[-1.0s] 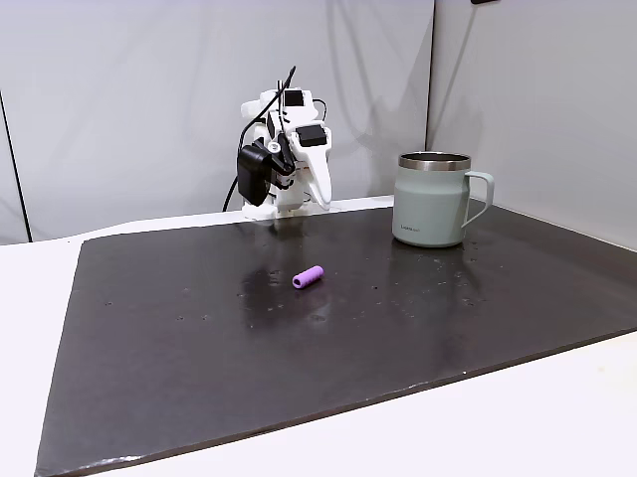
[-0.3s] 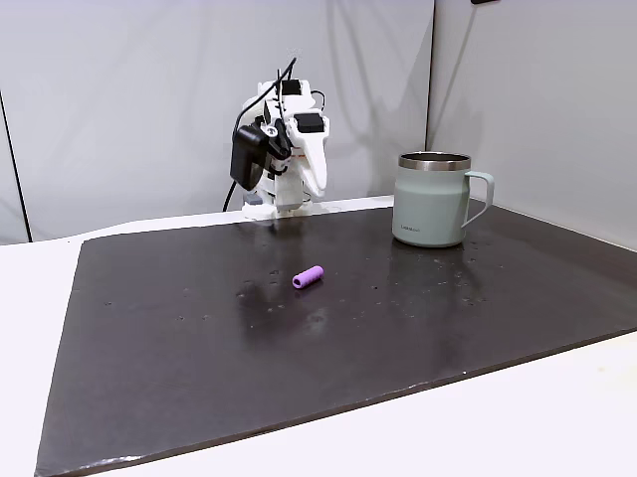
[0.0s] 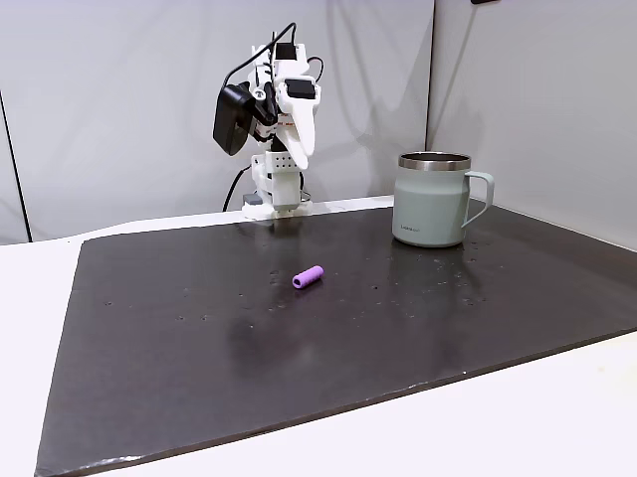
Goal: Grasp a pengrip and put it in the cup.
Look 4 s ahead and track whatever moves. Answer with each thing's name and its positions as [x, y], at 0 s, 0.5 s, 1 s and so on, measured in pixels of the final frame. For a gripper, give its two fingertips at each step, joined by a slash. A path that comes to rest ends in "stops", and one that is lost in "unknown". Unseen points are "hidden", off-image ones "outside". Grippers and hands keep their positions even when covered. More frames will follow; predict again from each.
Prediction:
purple pen grip: [308, 277] [308, 277] [308, 277] [308, 277] [314, 237] [320, 197] [372, 137] [421, 124] [431, 150]
white robot gripper: [310, 156]/[304, 168] [300, 164]/[285, 181] [300, 230]/[281, 230] [317, 284]/[294, 272] [321, 243]/[304, 233] [326, 202]/[313, 194] [379, 140]/[367, 135] [430, 126]/[413, 121] [446, 129]/[421, 134]

